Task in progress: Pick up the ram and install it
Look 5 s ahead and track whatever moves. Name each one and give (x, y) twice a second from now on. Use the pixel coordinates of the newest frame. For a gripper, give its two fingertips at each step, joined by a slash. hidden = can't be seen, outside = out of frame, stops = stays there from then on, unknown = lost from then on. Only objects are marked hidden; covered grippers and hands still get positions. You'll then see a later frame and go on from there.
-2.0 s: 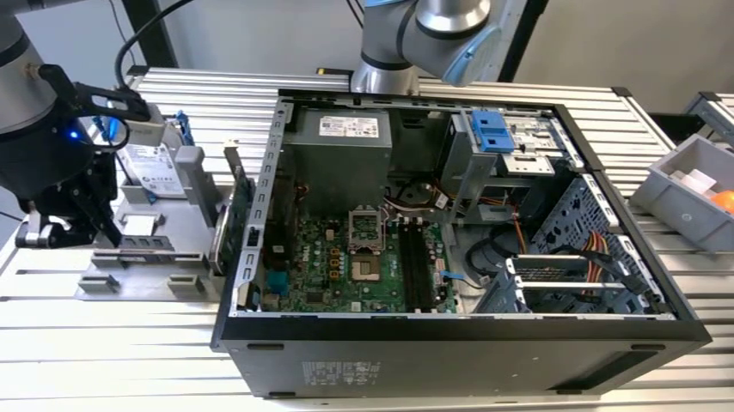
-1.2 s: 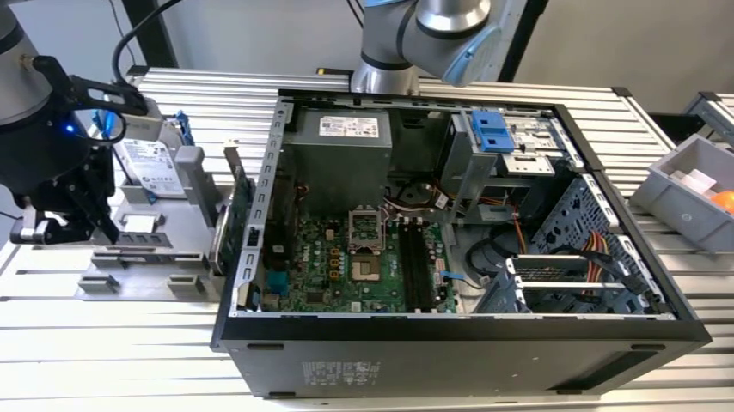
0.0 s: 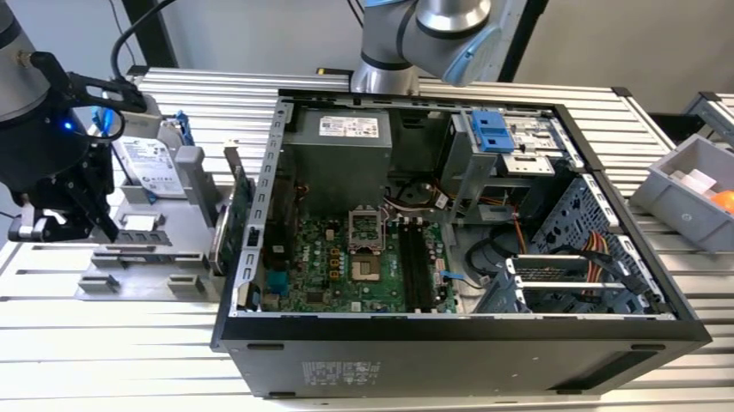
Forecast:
RAM stick: (109, 238) (108, 236) (107, 234) (105, 233) (104, 231) (102, 227) (100, 224) (98, 222) (97, 222) stops
gripper: (107, 236)/(107, 236) (107, 235)/(107, 235) (107, 235)/(107, 235) (105, 232)/(105, 232) (102, 228)/(102, 228) (99, 225)/(99, 225) (97, 222)/(97, 222) (96, 220)/(96, 220) stops

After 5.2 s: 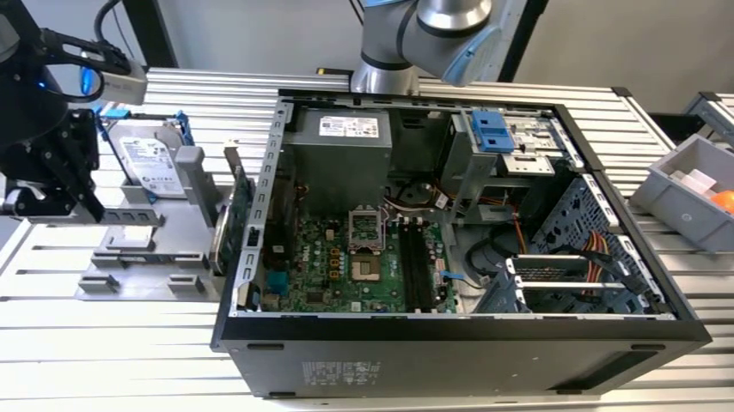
RAM stick: (93, 217) (91, 214) (89, 211) (87, 209) (86, 207) (85, 205) (80, 197) (75, 189) (70, 182) (67, 179) (68, 176)
gripper: (92, 215)/(92, 215) (91, 213)/(91, 213) (88, 209)/(88, 209) (85, 205)/(85, 205) (85, 204)/(85, 204) (83, 203)/(83, 203) (79, 195)/(79, 195) (73, 187)/(73, 187) (70, 180)/(70, 180) (68, 178)/(68, 178) (66, 174)/(66, 174)

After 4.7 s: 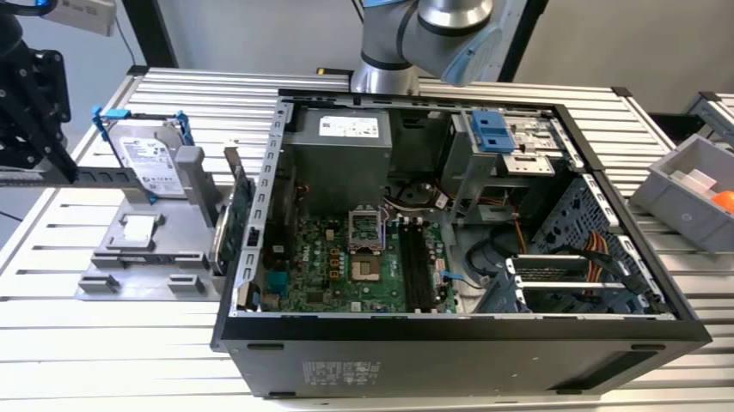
RAM stick: (67, 177) (69, 176) (72, 174) (75, 172) (77, 171) (79, 171) (81, 171) (83, 171) (85, 171) stops
gripper: (66, 175)/(66, 175) (66, 172)/(66, 172) (68, 168)/(68, 168) (70, 168)/(70, 168) (77, 168)/(77, 168) (81, 168)/(81, 168) (83, 168)/(83, 168) (85, 168)/(85, 168) (87, 168)/(87, 168) (89, 168)/(89, 168) (93, 168)/(93, 168)

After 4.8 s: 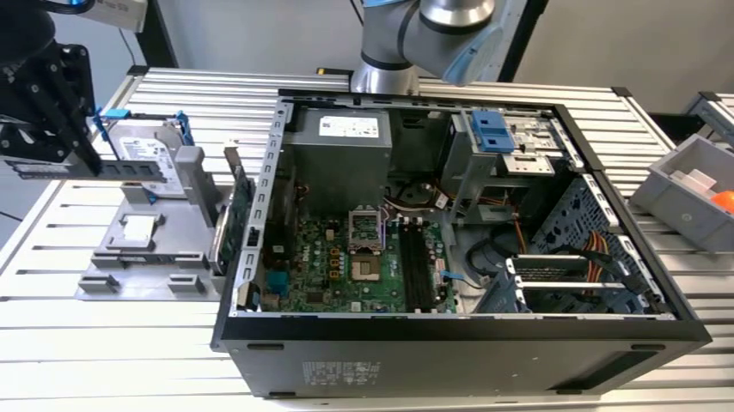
RAM stick: (89, 171) (93, 171) (98, 171) (103, 171) (109, 171) (115, 171) (120, 171) (125, 171) (130, 171) (135, 171) (141, 171)
gripper: (91, 168)/(91, 168) (95, 168)/(95, 168) (101, 168)/(101, 168) (107, 169)/(107, 169) (113, 169)/(113, 169) (118, 169)/(118, 169) (123, 169)/(123, 169) (128, 169)/(128, 169) (135, 169)/(135, 169) (140, 169)/(140, 169) (145, 169)/(145, 169)

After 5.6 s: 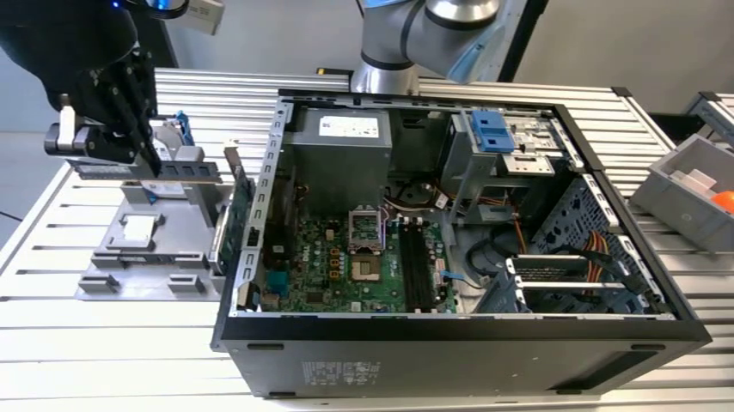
RAM stick: (147, 171) (153, 171) (159, 171) (164, 171) (171, 171) (175, 171) (179, 171) (182, 171) (188, 168) (193, 166) (197, 163)
gripper: (152, 169)/(152, 169) (158, 170)/(158, 170) (163, 170)/(163, 170) (168, 170)/(168, 170) (175, 170)/(175, 170) (179, 170)/(179, 170) (182, 170)/(182, 170) (187, 170)/(187, 170) (192, 168)/(192, 168) (196, 165)/(196, 165) (201, 162)/(201, 162)

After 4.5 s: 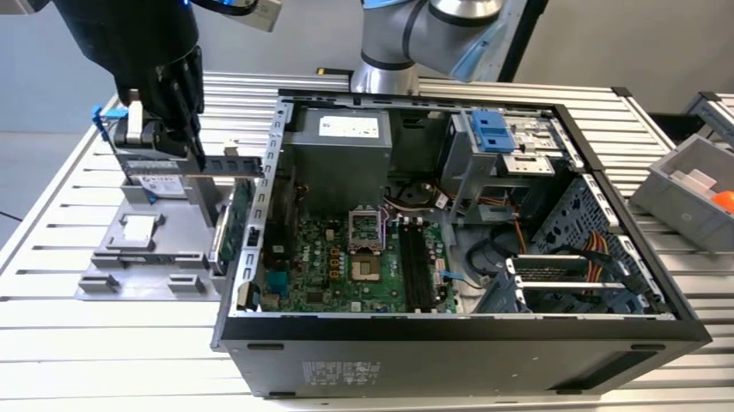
RAM stick: (193, 166) (197, 163) (205, 161) (217, 159) (224, 159) (230, 159) (237, 159) (243, 159) (251, 159) (257, 159) (263, 160)
gripper: (196, 165)/(196, 165) (201, 162)/(201, 162) (217, 159)/(217, 159) (224, 159)/(224, 159) (230, 159)/(230, 159) (237, 159)/(237, 159) (244, 159)/(244, 159) (250, 159)/(250, 159) (256, 159)/(256, 159) (262, 159)/(262, 159) (267, 159)/(267, 159)

